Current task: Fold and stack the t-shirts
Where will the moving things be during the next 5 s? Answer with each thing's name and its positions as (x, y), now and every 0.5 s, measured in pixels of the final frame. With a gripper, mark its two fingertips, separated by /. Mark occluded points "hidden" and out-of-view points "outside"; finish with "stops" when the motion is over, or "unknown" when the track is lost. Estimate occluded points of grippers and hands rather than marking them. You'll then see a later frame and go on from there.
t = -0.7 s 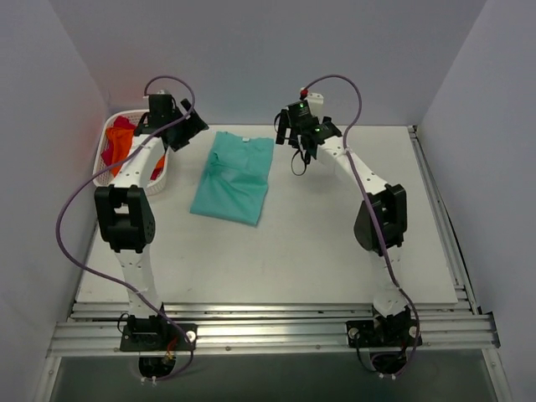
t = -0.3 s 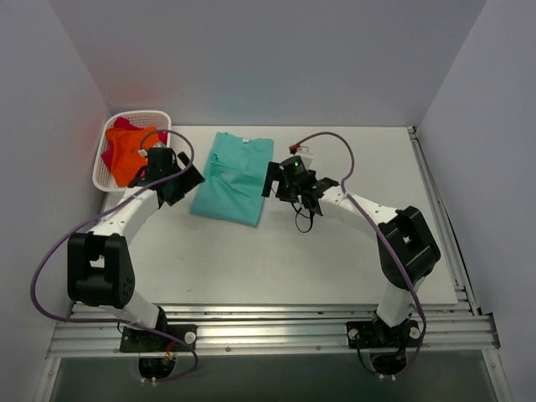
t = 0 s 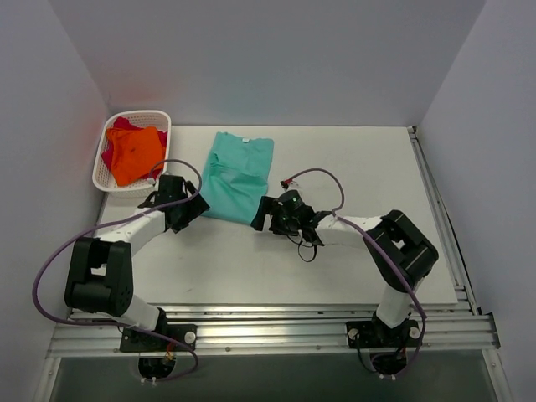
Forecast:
teal t-shirt: (234, 178) (234, 178) (237, 178) (242, 180) (246, 194) (242, 210) (236, 211) (229, 202) (233, 187) (234, 184) (229, 183)
robot's left gripper: (188, 223)/(207, 208) (189, 219)/(207, 204) (192, 212)/(203, 202) (203, 208)/(203, 208) (209, 203)/(209, 203) (207, 204)/(207, 204) (201, 204)/(201, 204) (194, 187)/(195, 186) (187, 160)/(204, 145) (177, 161)/(195, 145) (181, 178)/(198, 162)
robot's right gripper: (252, 224)/(277, 227) (237, 216)/(258, 220) (245, 220)/(251, 221) (259, 218)/(261, 219) (283, 210)/(284, 210) (286, 205)/(287, 205) (274, 204)/(276, 204) (257, 178)/(259, 178) (278, 153)/(302, 161) (269, 188)/(292, 197) (235, 192)/(257, 198)

